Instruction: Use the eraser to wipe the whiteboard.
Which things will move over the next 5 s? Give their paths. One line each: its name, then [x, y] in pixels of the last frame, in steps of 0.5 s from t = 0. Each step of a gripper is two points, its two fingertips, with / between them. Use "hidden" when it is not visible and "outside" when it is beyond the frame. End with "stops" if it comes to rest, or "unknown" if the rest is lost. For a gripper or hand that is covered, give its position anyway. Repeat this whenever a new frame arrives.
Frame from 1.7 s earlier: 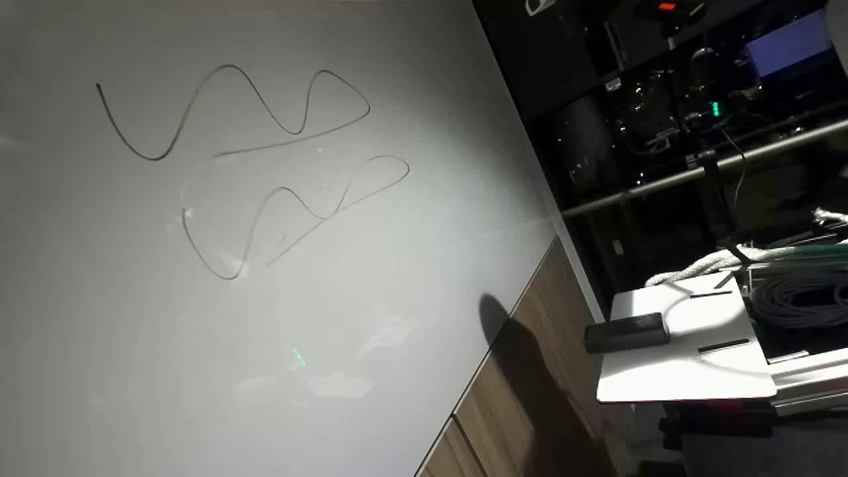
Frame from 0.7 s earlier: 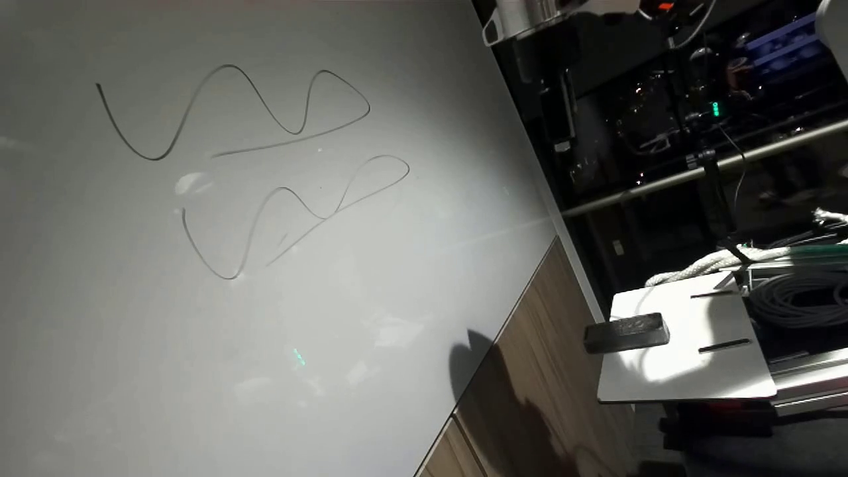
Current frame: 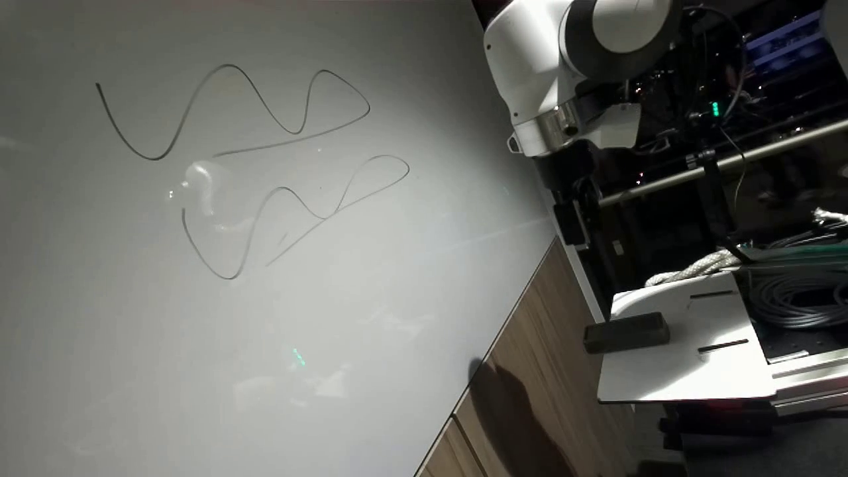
black whiteboard eraser: [627, 333] [627, 333] [627, 333] [627, 333] [627, 333] [627, 333] [580, 307] [510, 269] [403, 197] [281, 95] [219, 66]
gripper: [595, 230]/[588, 259] [604, 262]/[605, 294] [615, 281]/[618, 313] [621, 296]/[624, 327] [626, 305]/[632, 338] [626, 311]/[633, 343] [627, 322]/[631, 341] [549, 285]/[551, 305] [417, 191]/[413, 208] [297, 88]/[284, 104] [241, 66]/[224, 84]

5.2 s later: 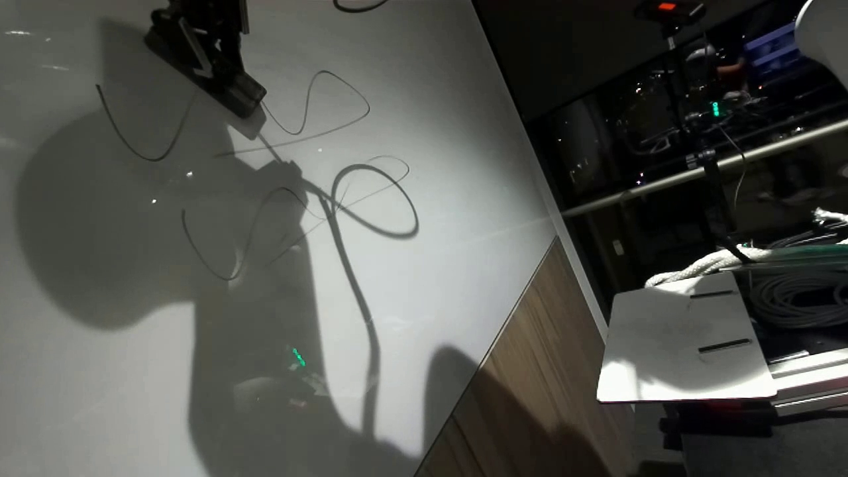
black whiteboard eraser: [204, 68] [117, 100] [90, 187] [160, 180] [272, 133] [371, 98] [408, 67] [394, 72] [379, 94] [337, 81] [275, 88]
gripper: [234, 72]/[217, 90] [157, 114]/[129, 136] [141, 189]/[114, 219] [202, 178]/[186, 206] [295, 125]/[284, 150] [386, 93]/[378, 114] [423, 64]/[409, 78] [402, 77]/[384, 84] [393, 102]/[376, 107] [356, 94]/[337, 102] [305, 99]/[285, 109]

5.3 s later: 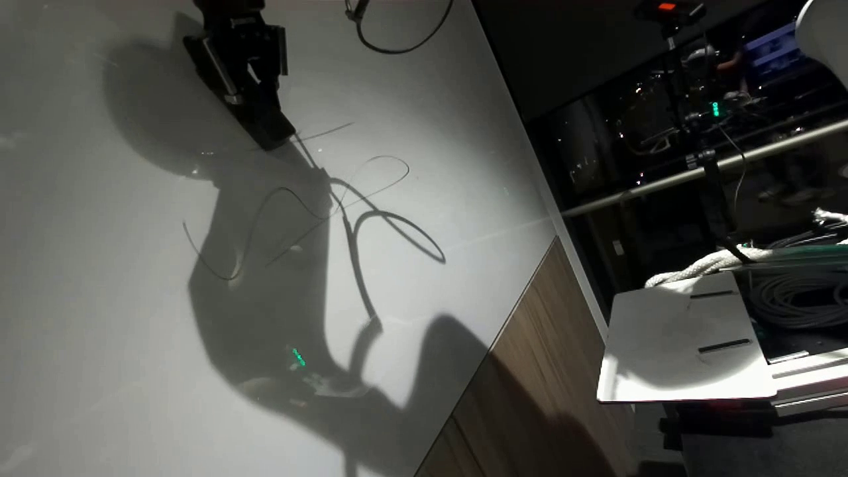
black whiteboard eraser: [242, 91] [209, 141] [253, 139] [325, 119] [362, 118] [363, 134] [364, 151] [328, 176] [280, 204] [210, 265] [146, 333]
gripper: [273, 110]/[249, 121] [243, 158]/[216, 174] [274, 153]/[254, 170] [345, 118]/[332, 134] [409, 121]/[398, 135] [426, 159]/[416, 173] [392, 153]/[381, 168] [351, 170]/[338, 187] [302, 202]/[285, 223] [231, 263]/[203, 292] [193, 326]/[160, 365]

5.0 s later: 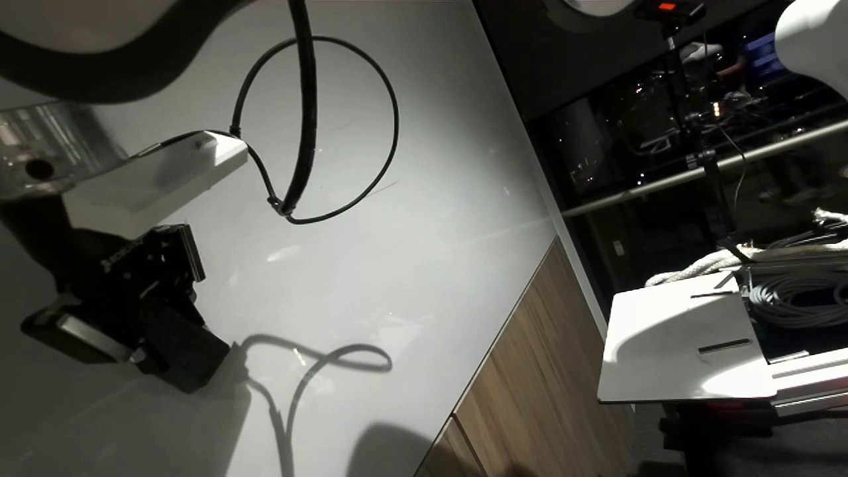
black whiteboard eraser: [146, 333] [177, 309] [228, 252] [270, 222] [339, 207] [405, 190] [411, 151] [397, 197] [368, 216] [339, 234] [322, 242]
gripper: [193, 326]/[160, 365] [219, 307]/[191, 342] [263, 246]/[241, 274] [288, 216]/[268, 242] [354, 202]/[342, 228] [421, 181]/[412, 202] [420, 152]/[410, 166] [410, 204]/[398, 214] [368, 210]/[354, 221] [316, 227]/[301, 242] [341, 238]/[335, 259]

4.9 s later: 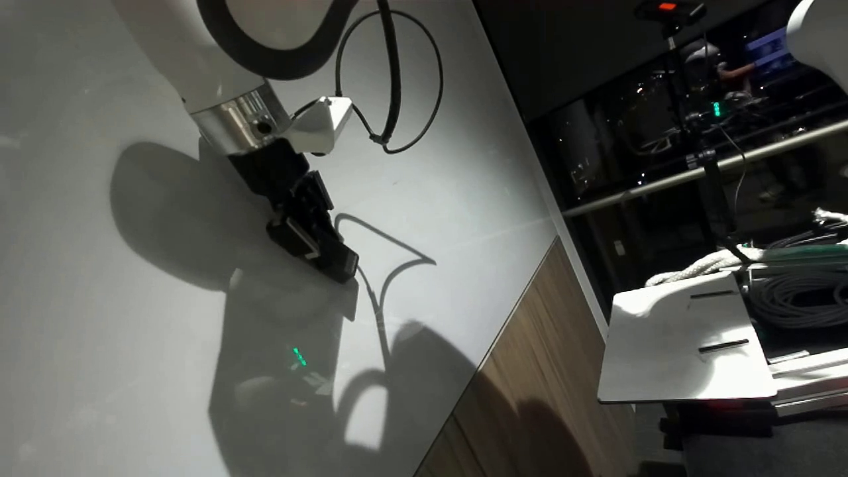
black whiteboard eraser: [313, 249] [381, 198] [427, 187] [457, 221] [521, 250] [585, 280] [621, 303] [619, 314] [621, 315] [629, 313] [627, 319]
gripper: [333, 243]/[327, 264] [395, 185]/[393, 204] [445, 170]/[438, 185] [473, 229]/[467, 247] [601, 268]/[603, 289] [633, 284]/[636, 305] [631, 293]/[633, 313] [629, 308]/[631, 328] [632, 308]/[634, 328] [642, 304]/[644, 323] [638, 299]/[641, 328]

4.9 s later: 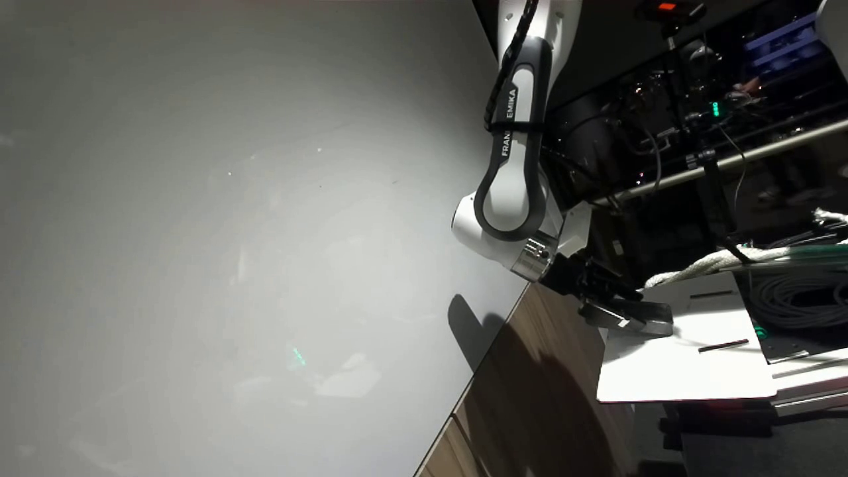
black whiteboard eraser: [628, 315] [624, 329] stops
gripper: [640, 301]/[643, 326] [635, 299]/[639, 331] [633, 303]/[635, 335] [642, 314]/[642, 346] [639, 313]/[640, 346] [612, 294]/[614, 327] [550, 254]/[546, 284] [531, 209]/[526, 237] [522, 168]/[518, 192] [512, 166]/[509, 190] [512, 166]/[509, 190]

